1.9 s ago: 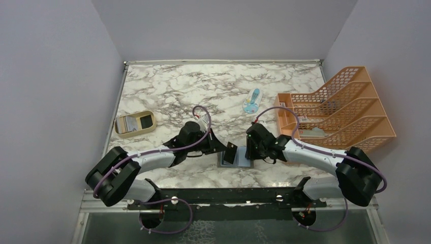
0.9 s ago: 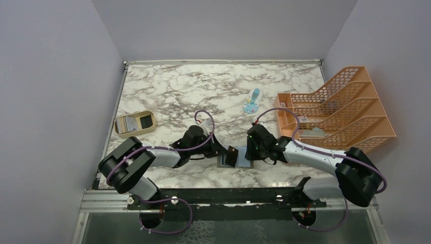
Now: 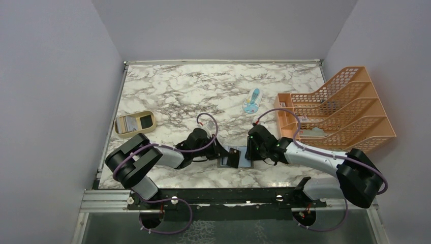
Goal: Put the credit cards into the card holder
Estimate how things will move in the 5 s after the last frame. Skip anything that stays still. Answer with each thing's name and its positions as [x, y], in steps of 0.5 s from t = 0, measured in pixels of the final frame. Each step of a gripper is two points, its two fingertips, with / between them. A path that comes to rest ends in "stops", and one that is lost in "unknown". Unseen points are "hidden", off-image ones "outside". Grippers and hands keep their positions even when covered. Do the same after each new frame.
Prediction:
black credit card: [233, 158] [234, 157] [234, 156] [236, 157] [239, 158] [242, 158] stops
robot's left gripper: [230, 154]/[230, 154] [230, 153]/[230, 153] [229, 152]/[229, 152] [231, 154]/[231, 154] [233, 155]/[236, 154] [236, 157]/[239, 156] [238, 156]/[240, 155] [232, 149]/[240, 148] [204, 126]/[214, 126] [157, 115]/[167, 114] [129, 115]/[140, 114]

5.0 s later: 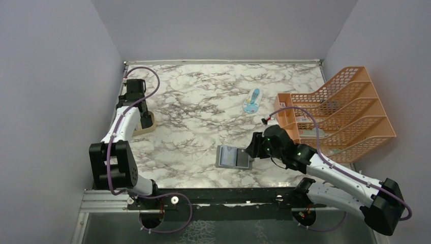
silver credit card: hidden [134, 123] [134, 123] [134, 123] [134, 123] [136, 121] [145, 116] [162, 112] [193, 116] [219, 127] [227, 133]
robot's left gripper: [127, 116]/[138, 115] [124, 121]/[135, 120] [124, 123]/[132, 122] [125, 121]/[129, 121] [126, 121]/[128, 121] [130, 116]/[130, 116] [139, 114]/[139, 114] [160, 106]/[160, 106] [192, 113]/[192, 113] [216, 122]/[216, 122] [222, 127]/[222, 127]
robot's right gripper: [246, 150]/[254, 149] [246, 149]/[254, 148] [246, 149]/[254, 148] [246, 149]/[254, 147] [247, 148]/[254, 147] [247, 148]/[255, 147] [246, 145]/[254, 144] [241, 143]/[247, 143] [232, 134]/[237, 134] [230, 129]/[235, 129] [229, 130]/[230, 130]

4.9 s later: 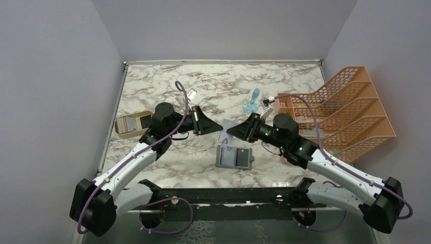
silver credit card: [226, 132] [231, 137] [238, 142] [242, 148] [241, 154] [238, 155] [237, 156] stops
robot's left gripper: [223, 127]/[223, 127] [218, 127]/[220, 126] [218, 133]/[220, 133] [225, 149]/[228, 148] [223, 148]/[227, 148] [226, 156]/[231, 156] [234, 156]/[238, 157] [219, 150]/[225, 151] [217, 153]/[218, 153] stops
robot's right gripper: [228, 130]/[230, 130] [233, 134]/[233, 134] [238, 140]/[238, 140] [244, 145]/[245, 145] [242, 152]/[243, 152] [242, 153]/[242, 153] [241, 154]/[242, 154] [239, 153]/[239, 153] stops

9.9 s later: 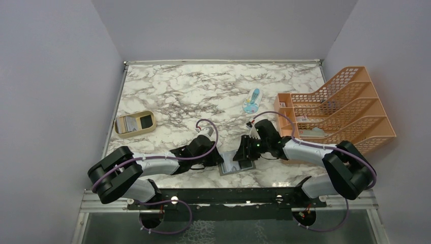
robot's right gripper: [234, 159]/[238, 160] [234, 160]/[238, 160] [235, 161]/[239, 161] [241, 153]/[249, 152] [243, 156]/[252, 156] [240, 156]/[249, 156] [238, 155]/[246, 155] [236, 155]/[241, 155] [234, 156]/[237, 156] stops

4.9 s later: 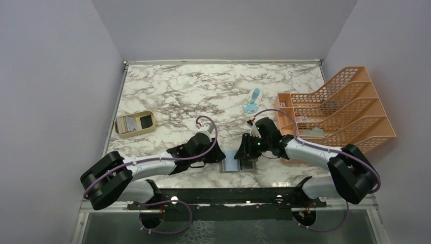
robot's left gripper: [220, 156]/[225, 156] [219, 159]/[223, 159] [223, 154]/[229, 154] [224, 156]/[230, 155] [225, 157]/[231, 157] [230, 157]/[235, 156] [237, 155]/[242, 155] [246, 154]/[251, 154] [234, 139]/[241, 139] [171, 114]/[179, 112] [130, 113]/[139, 110]
robot's right gripper: [235, 158]/[239, 158] [235, 158]/[237, 158] [237, 159]/[237, 159] [237, 159]/[237, 159] [237, 159]/[237, 159] [237, 159]/[239, 159] [240, 153]/[245, 154] [250, 144]/[256, 145] [248, 153]/[252, 152] [245, 161]/[248, 161] [241, 154]/[245, 153]

